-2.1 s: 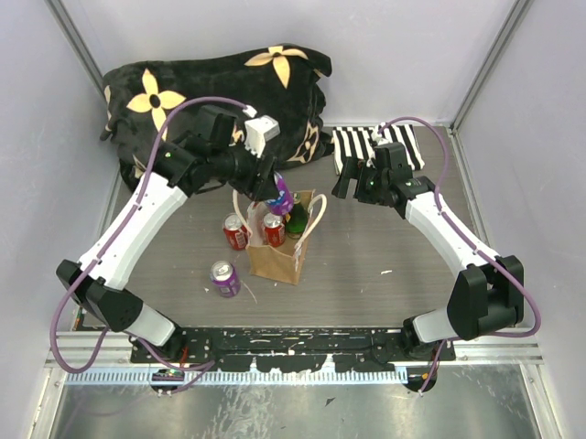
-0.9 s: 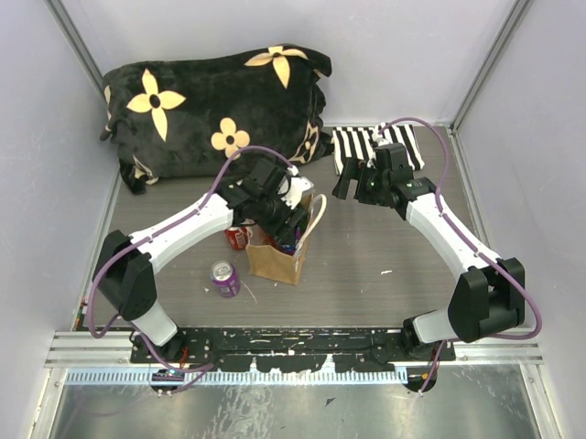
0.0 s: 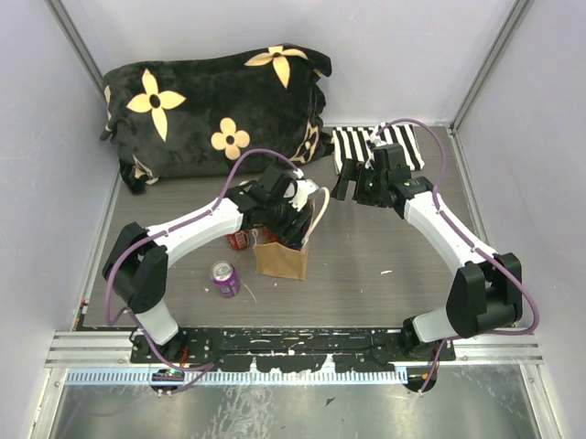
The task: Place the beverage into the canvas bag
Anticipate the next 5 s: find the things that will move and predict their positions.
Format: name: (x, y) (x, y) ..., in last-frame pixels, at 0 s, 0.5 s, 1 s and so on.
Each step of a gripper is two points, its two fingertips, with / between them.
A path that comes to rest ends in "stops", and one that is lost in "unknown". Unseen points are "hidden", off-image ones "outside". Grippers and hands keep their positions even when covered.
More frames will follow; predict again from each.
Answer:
red cola can: (235, 231) (235, 231) (235, 231) (235, 231) (235, 231) (235, 231) (233, 221) (215, 153) (264, 154) (269, 209) (268, 236)
robot's left gripper: (285, 225)/(298, 239) (285, 223)/(304, 243) (284, 208)/(306, 229) (193, 134)/(225, 143) (213, 206)/(238, 216) (221, 221)/(245, 234) (229, 222)/(244, 230) (189, 168)/(210, 174) (256, 152)/(273, 164) (265, 207)/(279, 222) (256, 219)/(270, 235)

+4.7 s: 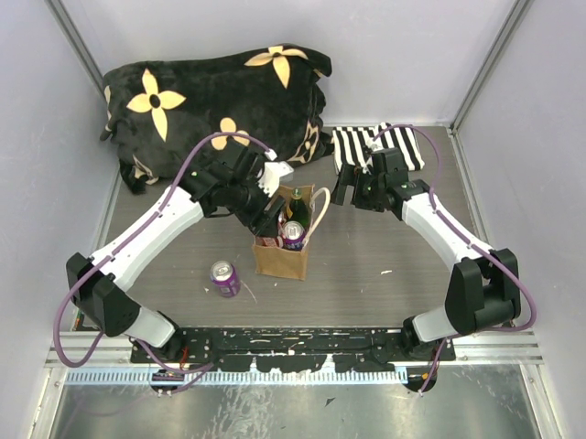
purple soda can: (225, 279) (225, 279) (225, 279) (225, 279) (225, 279) (225, 279) (225, 279) (225, 279) (225, 279) (221, 272) (209, 251)
robot's left gripper: (261, 218)/(275, 233) (255, 222)/(269, 237) (259, 229)/(273, 243) (262, 234)/(277, 247) (261, 234)/(277, 248) (256, 230)/(274, 246) (258, 219)/(276, 236) (224, 195)/(247, 217) (210, 250)/(224, 279) (218, 264)/(230, 291) (220, 268)/(229, 286)

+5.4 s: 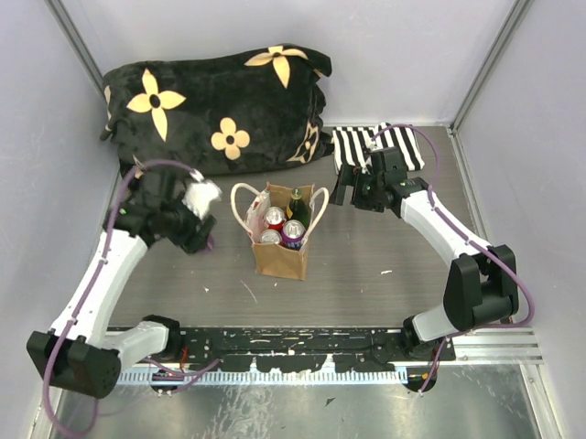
purple soda can: (200, 235) (233, 220) (277, 225) (281, 231) (285, 236) (290, 241) (291, 243) stops
robot's left gripper: (188, 229)/(204, 244) (226, 140)/(245, 153) (264, 211)/(277, 229) (274, 219)/(285, 238) (277, 228)/(287, 248) (281, 232)/(289, 253) (283, 239)/(290, 259) stops

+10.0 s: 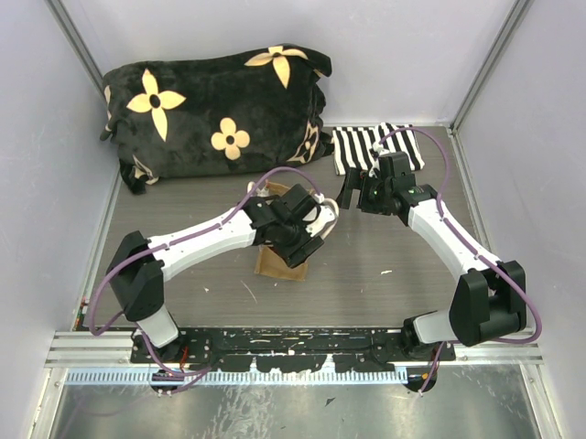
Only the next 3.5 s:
robot's left gripper: (287, 245)/(299, 263) (288, 246)/(300, 264) (287, 244)/(301, 265) (289, 241)/(304, 263) (287, 240)/(301, 261) (292, 244)/(299, 255) (294, 255)/(294, 255) (296, 256)/(296, 256)

